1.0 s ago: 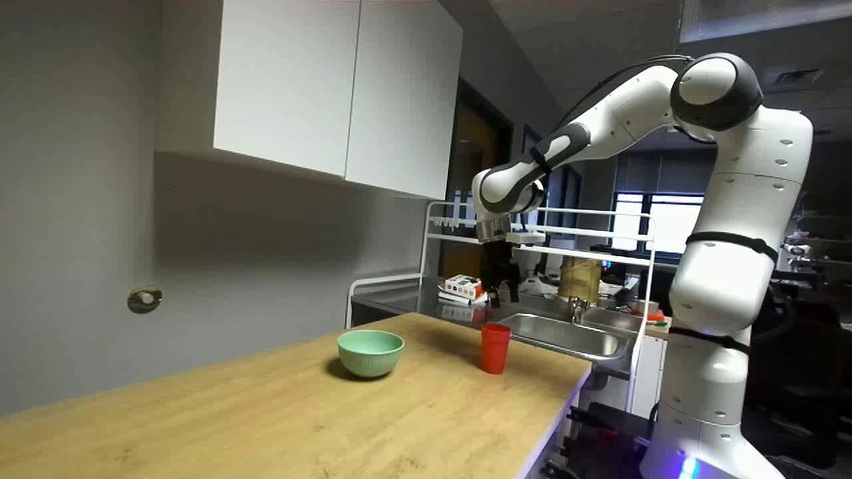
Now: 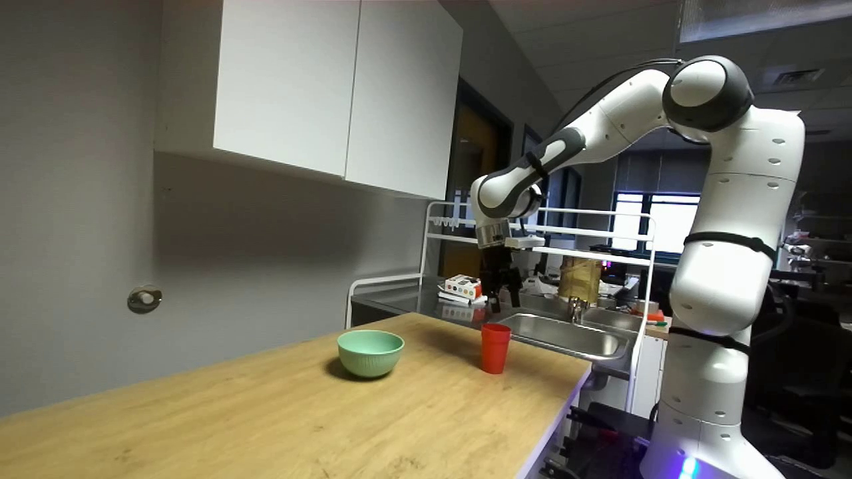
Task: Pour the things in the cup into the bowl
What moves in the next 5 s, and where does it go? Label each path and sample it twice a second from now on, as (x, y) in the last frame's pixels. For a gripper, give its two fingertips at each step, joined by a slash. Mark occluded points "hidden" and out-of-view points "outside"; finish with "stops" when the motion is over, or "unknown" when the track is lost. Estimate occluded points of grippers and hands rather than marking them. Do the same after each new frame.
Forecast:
red plastic cup: (495, 347) (495, 347) (495, 347) (495, 347) (490, 344) (471, 331) (442, 309) (421, 298) (411, 294) (404, 291) (400, 282)
gripper: (515, 306)/(498, 312) (522, 323)/(503, 328) (521, 337)/(501, 340) (510, 342)/(503, 343) (502, 337)/(500, 337) (485, 325)/(483, 325) (455, 301)/(453, 301) (429, 280)/(427, 280) (422, 282)/(420, 283) (411, 280)/(409, 282) (405, 270)/(404, 271)

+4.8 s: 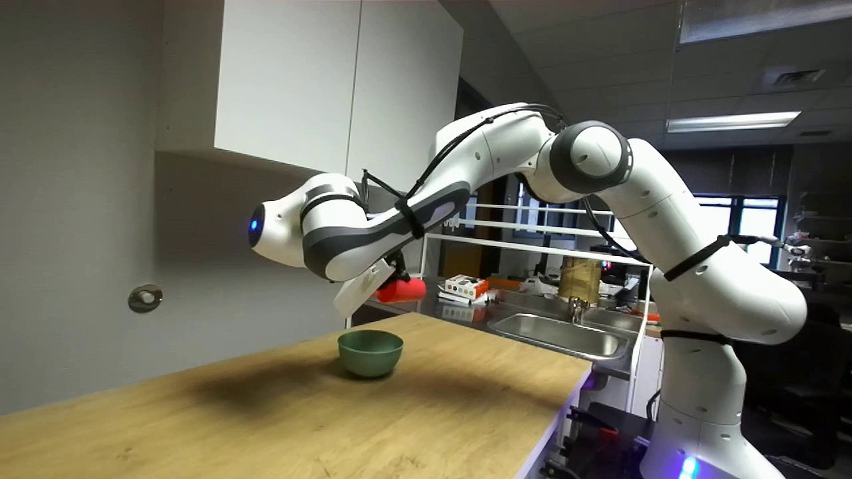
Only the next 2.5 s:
red plastic cup: (399, 289) (401, 271) hidden hidden (386, 254) (386, 252)
gripper: (407, 276)/(405, 278) (405, 259)/(404, 261) (407, 250)/(406, 252) (407, 242)/(406, 243) (404, 230)/(403, 232) (403, 226)/(402, 227)

